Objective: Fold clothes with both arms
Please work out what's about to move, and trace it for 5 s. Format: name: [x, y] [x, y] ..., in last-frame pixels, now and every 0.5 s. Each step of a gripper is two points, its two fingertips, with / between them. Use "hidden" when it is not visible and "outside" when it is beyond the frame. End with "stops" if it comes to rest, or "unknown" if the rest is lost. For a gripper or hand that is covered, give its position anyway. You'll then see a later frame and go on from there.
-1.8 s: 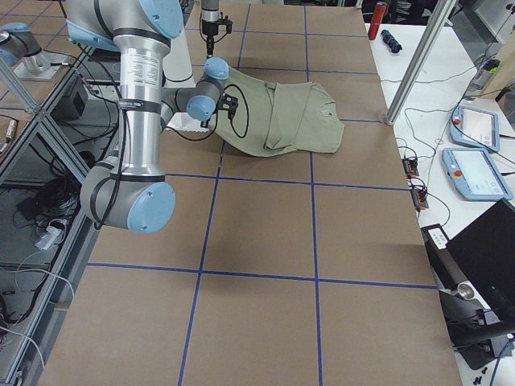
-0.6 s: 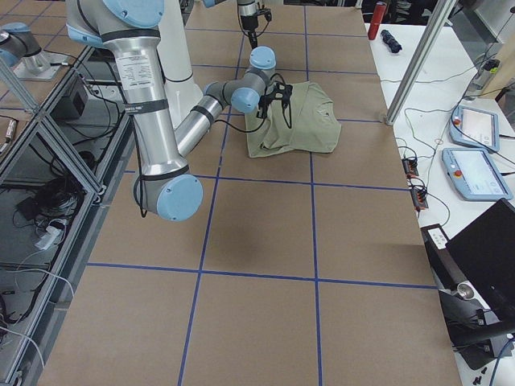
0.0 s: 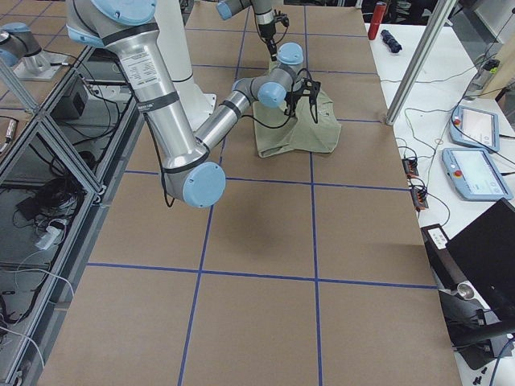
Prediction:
robot's left gripper: [275, 60]/[275, 61] [294, 66]/[294, 66] [300, 68]/[300, 68] [307, 72]/[308, 72] [312, 72]/[312, 72] [313, 73]/[314, 73] [314, 74]/[315, 75] [312, 67]/[318, 74] [313, 63]/[318, 70] [311, 60]/[317, 66] [311, 59]/[317, 65]
robot's right gripper: [293, 115]/[293, 115] [308, 118]/[308, 119] [322, 124]/[322, 124] [330, 131]/[330, 131] [334, 131]/[333, 131] [337, 132]/[337, 132] [338, 130]/[336, 136] [337, 123]/[332, 138] [308, 128]/[304, 145] [285, 139]/[281, 155] [278, 144]/[274, 158]

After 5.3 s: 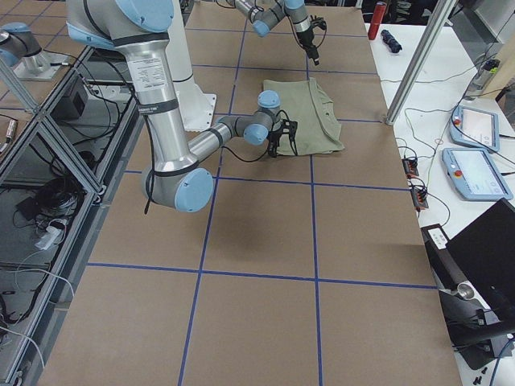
olive green shirt: [302, 117] [295, 124] [288, 132] [274, 141] [256, 147] [246, 148] stops
robot's left gripper: [311, 59]/[317, 65] [311, 59]/[316, 65] [311, 58]/[317, 64] [311, 58]/[316, 64] [310, 58]/[316, 64] [307, 60]/[312, 67] [279, 76]/[284, 81] [255, 92]/[261, 99] [252, 99]/[258, 106] [251, 102]/[257, 108] [252, 104]/[256, 108]
robot's right gripper: [277, 145]/[274, 157] [276, 147]/[276, 148] [267, 158]/[267, 159] [234, 164]/[234, 165] [198, 157]/[198, 158] [203, 142]/[200, 154] [248, 123]/[241, 141] [266, 114]/[259, 133] stops

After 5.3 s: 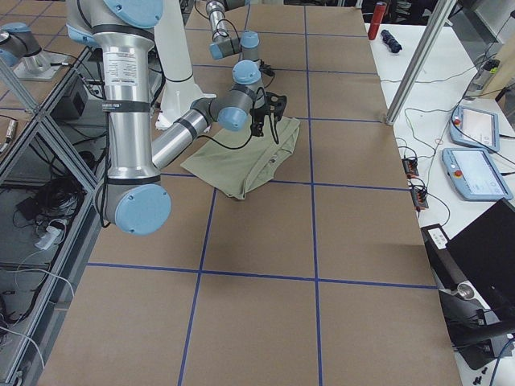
olive green shirt: [244, 148] [249, 143] [255, 139] [270, 132] [284, 125] [296, 121] [301, 121] stops
robot's left gripper: [253, 106]/[255, 107] [261, 102]/[261, 103] [280, 95]/[280, 95] [299, 89]/[300, 89] [320, 88]/[320, 88] [338, 92]/[339, 92] [349, 95]/[349, 96] [349, 88]/[353, 94] [337, 73]/[341, 80] [319, 59]/[321, 64] [313, 55]/[315, 60]
robot's right gripper: [269, 116]/[262, 135] [269, 115]/[262, 135] [271, 116]/[264, 135] [272, 114]/[265, 134] [273, 114]/[266, 134] [273, 114]/[266, 134] [273, 112]/[266, 132] [273, 113]/[266, 132] [276, 113]/[271, 130] [276, 117]/[276, 130] [266, 125]/[270, 134]

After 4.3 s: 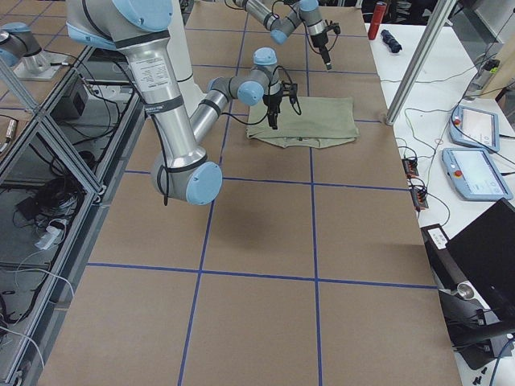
robot's left gripper: [326, 64]/[328, 69] [314, 56]/[316, 60] stops
robot's right gripper: [278, 114]/[276, 129] [269, 122]/[272, 133] [264, 127]/[270, 136] [264, 131]/[270, 140] [264, 133]/[270, 141] [266, 140]/[271, 149] [269, 140]/[274, 151] [280, 131]/[285, 141] [287, 134]/[293, 144] [292, 140]/[298, 150] [294, 140]/[299, 151]

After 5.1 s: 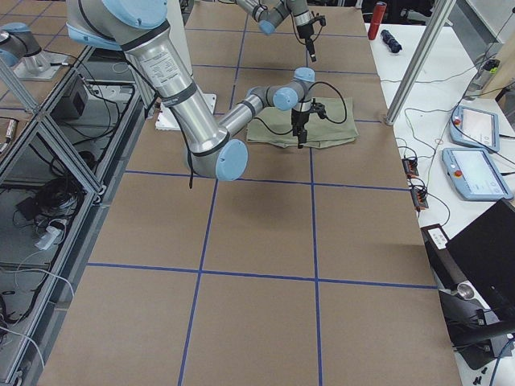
robot's right gripper: [295, 137]/[300, 148] [302, 130]/[307, 142] [315, 138]/[322, 149] [319, 139]/[326, 150] [324, 144]/[330, 155] [329, 141]/[335, 153] [337, 129]/[345, 140] [341, 134]/[349, 144] [340, 132]/[348, 142] [342, 136]/[350, 147] [353, 150]/[361, 161]

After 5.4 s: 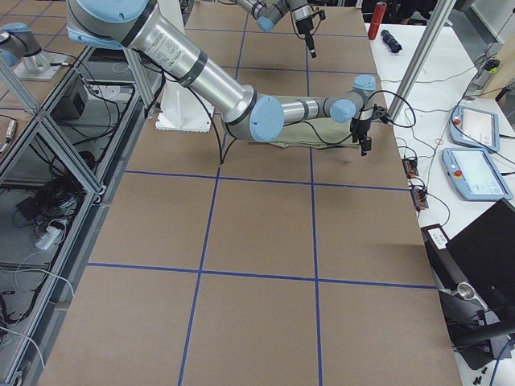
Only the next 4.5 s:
robot's left gripper: [313, 55]/[314, 58] [305, 57]/[306, 59] [285, 69]/[289, 70] [261, 87]/[268, 90] [254, 92]/[261, 96] [253, 92]/[260, 97] [252, 93]/[259, 98] stops
robot's right gripper: [354, 143]/[363, 155] [342, 127]/[350, 140] [315, 124]/[321, 138] [292, 121]/[295, 137] [285, 121]/[287, 136] stops

